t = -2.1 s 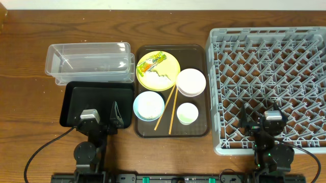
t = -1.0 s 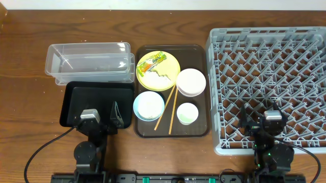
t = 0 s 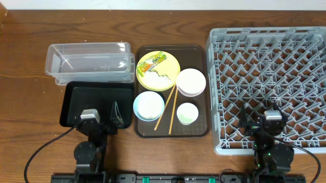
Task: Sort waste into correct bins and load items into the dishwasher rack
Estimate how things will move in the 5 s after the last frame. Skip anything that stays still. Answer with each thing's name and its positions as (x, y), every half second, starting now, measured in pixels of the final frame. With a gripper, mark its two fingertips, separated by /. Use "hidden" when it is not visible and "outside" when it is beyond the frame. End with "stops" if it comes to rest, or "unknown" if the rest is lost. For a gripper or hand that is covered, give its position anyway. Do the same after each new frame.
robot's left gripper: (88, 106)/(115, 104) (88, 106)/(115, 104) (88, 106)/(115, 104) (88, 106)/(115, 104) (88, 106)/(115, 104) (91, 112)/(116, 108) (93, 107)/(119, 102) (100, 98)/(124, 93) (119, 60)/(142, 60) (143, 69)/(160, 72) (153, 73)/(155, 74)
robot's right gripper: (243, 104)/(273, 103) (243, 104)/(273, 103) (243, 104)/(273, 103) (243, 104)/(273, 103) (245, 103)/(274, 102) (245, 105)/(274, 105) (249, 96)/(278, 96) (243, 87)/(272, 86) stops

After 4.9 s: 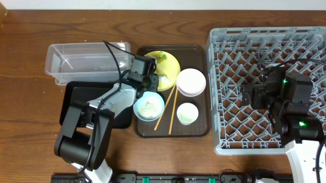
crumpled white napkin: (156, 79) (156, 79) (156, 79) (156, 79) (149, 77) (136, 75) (122, 74) (113, 73) (111, 74) hidden hidden
robot's left gripper: (151, 75)/(157, 76) (146, 55)/(147, 55) (143, 62)/(155, 63) (152, 70)/(160, 71) (151, 56)/(152, 56) (102, 53)/(112, 51) (128, 48)/(144, 51) (146, 55)/(160, 63) (148, 55)/(161, 62) (154, 66)/(155, 66) (118, 38)/(119, 38)

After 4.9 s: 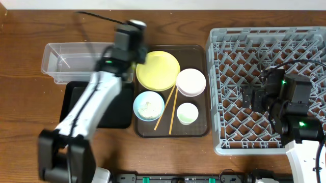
blue bowl: (149, 106) (149, 106) (149, 106) (149, 106) (149, 106) (149, 108) (150, 108) (150, 108) (150, 108) (145, 103) (124, 95)
white rice: (149, 108) (149, 108) (149, 108) (149, 108) (149, 108) (150, 111) (150, 111) (150, 111) (151, 111) (145, 106) (124, 99)
robot's left gripper: (133, 40)/(134, 40) (91, 52)/(97, 46) (100, 57)/(117, 43) (146, 92)/(163, 92) (159, 107)/(173, 107) (166, 112)/(169, 112) (166, 110)/(171, 111) (167, 109)/(173, 110) (168, 111)/(169, 111) (164, 100)/(165, 100) (135, 90)/(135, 90)

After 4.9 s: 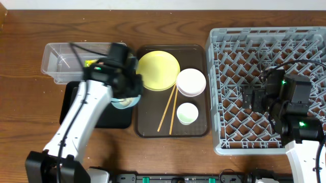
blue bowl: (126, 94) (119, 101) (108, 97) (107, 94) (105, 91) (103, 89) (102, 86) (101, 84) (119, 87) (143, 101) (151, 108)
white rice: (126, 97) (115, 107) (101, 114) (103, 113) (103, 112) stops
robot's left gripper: (140, 89)/(140, 89) (122, 95)/(122, 95) (106, 91)/(106, 90) (102, 87)/(102, 87) (100, 85)/(100, 84) (99, 84)/(99, 84) (98, 82)/(98, 82) (97, 81)/(97, 81) (113, 82)/(113, 82) (162, 104)/(163, 104) (159, 109)/(169, 112)

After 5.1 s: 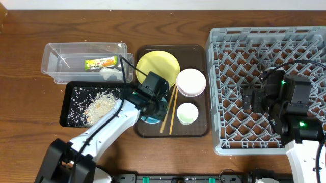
pale green cup: (187, 113) (187, 113) (185, 113) (187, 86) (191, 72) (194, 76) (193, 75) (218, 75) (250, 75) (276, 100) (277, 110)
robot's left gripper: (160, 107)/(170, 111) (175, 101)/(186, 106) (181, 109)/(181, 109) (171, 62)/(171, 62) (186, 78)/(186, 78) (187, 80)/(187, 80) (187, 79)/(188, 78) (165, 84)/(175, 82) (124, 83)/(138, 81) (118, 85)/(133, 82) (118, 85)/(133, 83)
robot's right gripper: (243, 91)/(271, 90) (243, 91)/(271, 90) (243, 90)/(271, 89) (222, 85)/(243, 75) (195, 89)/(205, 67) (194, 86)/(199, 70) (194, 85)/(198, 71) (202, 74)/(211, 66) (249, 67)/(265, 67) (279, 97)/(296, 104) (274, 101)/(289, 107)

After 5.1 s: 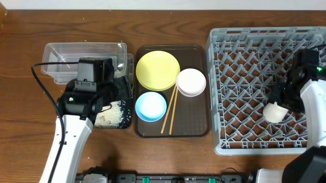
pale green cup: (276, 111) (276, 111) (278, 105) (272, 108) hidden hidden hidden hidden (276, 105) hidden hidden
pale pink bowl: (191, 82) (191, 82) (191, 82) (191, 82) (191, 82) (191, 82) (190, 84) (187, 91) (190, 83) (215, 36) (230, 39)
wooden chopstick: (174, 109) (174, 109) (174, 109) (174, 109) (174, 109) (174, 109) (173, 109) (169, 107) stops
robot's left gripper: (118, 85)/(133, 83) (118, 85)/(133, 83) (117, 85)/(133, 83) (117, 85)/(132, 83) (111, 100)/(127, 97) stops
robot's right gripper: (273, 101)/(288, 107) (273, 101)/(288, 107) (277, 95)/(292, 101) (269, 96)/(292, 105) (234, 65)/(252, 66) (186, 72)/(200, 63) (187, 81)/(198, 71) (195, 81)/(196, 81) (201, 70)/(201, 70) (239, 25)/(239, 25) (254, 36)/(254, 36)

